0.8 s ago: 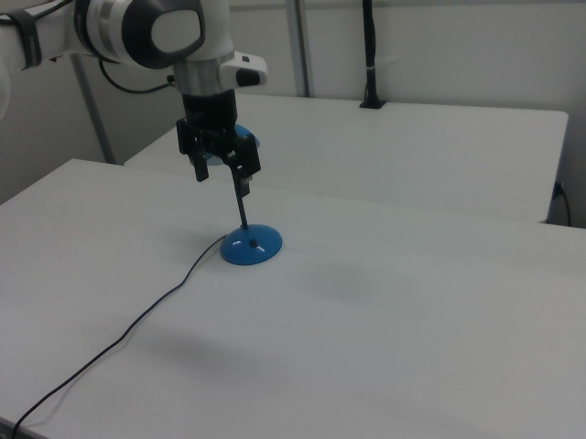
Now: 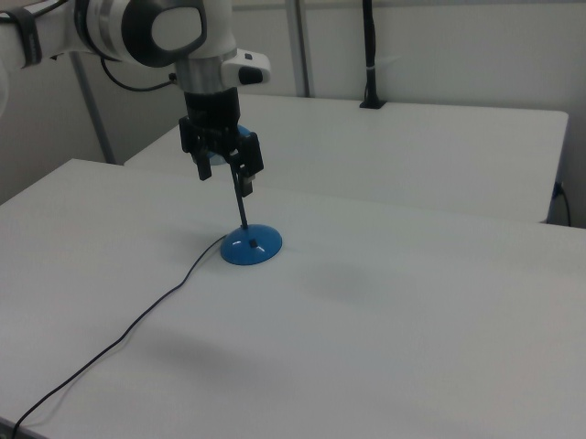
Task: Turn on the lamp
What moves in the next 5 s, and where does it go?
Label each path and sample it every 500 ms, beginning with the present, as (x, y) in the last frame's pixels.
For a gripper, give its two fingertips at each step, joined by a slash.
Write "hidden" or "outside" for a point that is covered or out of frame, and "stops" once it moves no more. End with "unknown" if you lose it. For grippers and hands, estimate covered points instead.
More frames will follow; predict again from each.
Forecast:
gripper: (246, 193)/(209, 179) (243, 193)/(206, 180) (226, 193)/(216, 190) (230, 196)/(229, 196) (242, 220)/(241, 220) (243, 233)/(243, 233) (255, 234)/(255, 235) stops

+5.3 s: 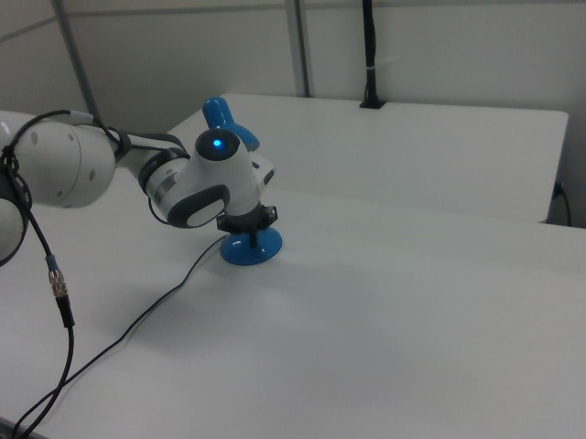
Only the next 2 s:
gripper: (255, 236)/(255, 236) (252, 237)/(252, 237) (250, 237)/(249, 237) (248, 231)/(247, 231) (249, 215)/(249, 215)

